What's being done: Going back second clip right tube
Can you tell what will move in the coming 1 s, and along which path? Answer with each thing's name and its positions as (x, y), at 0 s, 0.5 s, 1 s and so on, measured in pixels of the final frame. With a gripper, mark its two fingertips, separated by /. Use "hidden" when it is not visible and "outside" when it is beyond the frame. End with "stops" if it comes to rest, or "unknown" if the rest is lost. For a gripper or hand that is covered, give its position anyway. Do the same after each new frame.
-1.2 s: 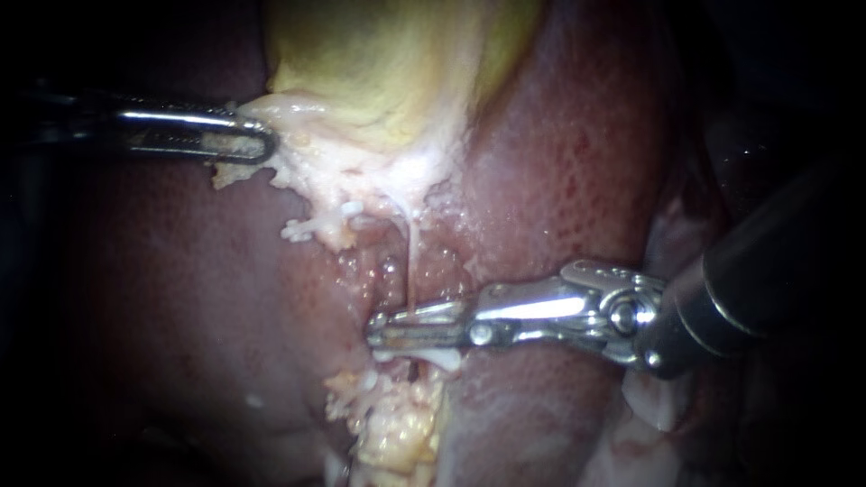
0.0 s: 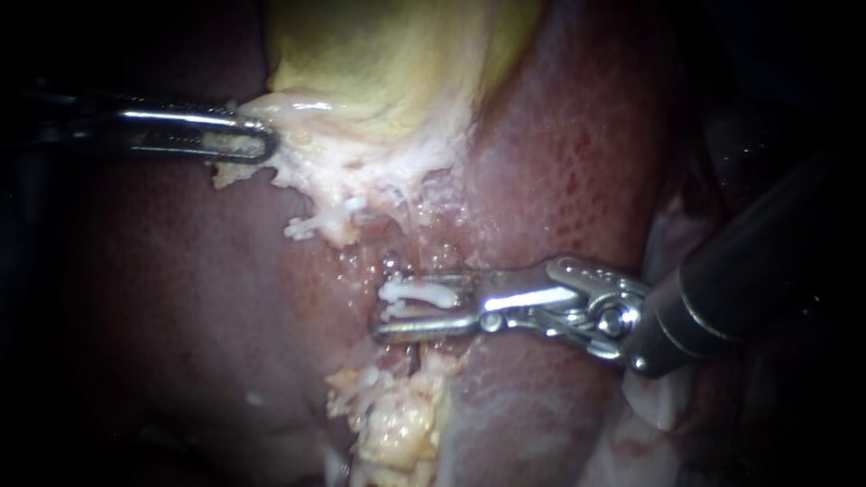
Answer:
right gripper: (387, 280)/(375, 333) (430, 263)/(421, 328) (495, 235)/(497, 321)

